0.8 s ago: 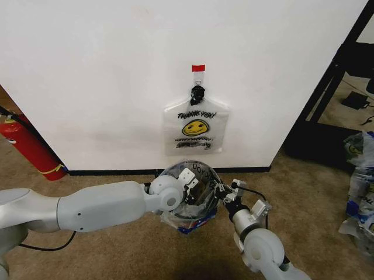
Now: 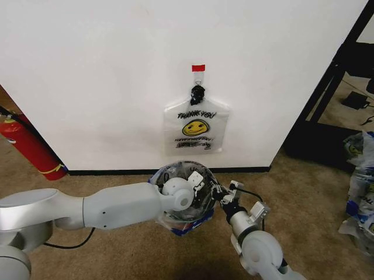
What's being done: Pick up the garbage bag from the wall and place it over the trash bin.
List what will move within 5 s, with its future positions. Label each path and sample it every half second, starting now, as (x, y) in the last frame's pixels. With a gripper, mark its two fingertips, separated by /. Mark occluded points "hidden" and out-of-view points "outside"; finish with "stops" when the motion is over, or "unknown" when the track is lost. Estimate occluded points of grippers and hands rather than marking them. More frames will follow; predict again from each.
translucent plastic garbage bag: (185, 197) (185, 195) (186, 195) (187, 194) (187, 199) (191, 204) stops
red trash bin: (185, 197) (185, 196) (186, 196) (188, 197) (188, 202) (192, 205) stops
robot's left gripper: (195, 198)/(195, 198) (199, 201)/(199, 201) (198, 194)/(198, 194) (201, 180)/(201, 180) (169, 158)/(174, 159) (155, 162)/(172, 164) (146, 163)/(168, 164) (97, 180)/(122, 178) (86, 191)/(115, 190) (96, 191)/(125, 191) (101, 193)/(128, 193)
robot's right gripper: (211, 177)/(211, 176) (211, 176)/(211, 176) (214, 177)/(214, 177) (214, 179)/(214, 179) (213, 187)/(213, 186) (218, 190)/(212, 187) (233, 186)/(217, 180) (268, 181)/(242, 181) (276, 197)/(246, 198) (275, 195)/(244, 195) (274, 195)/(242, 195)

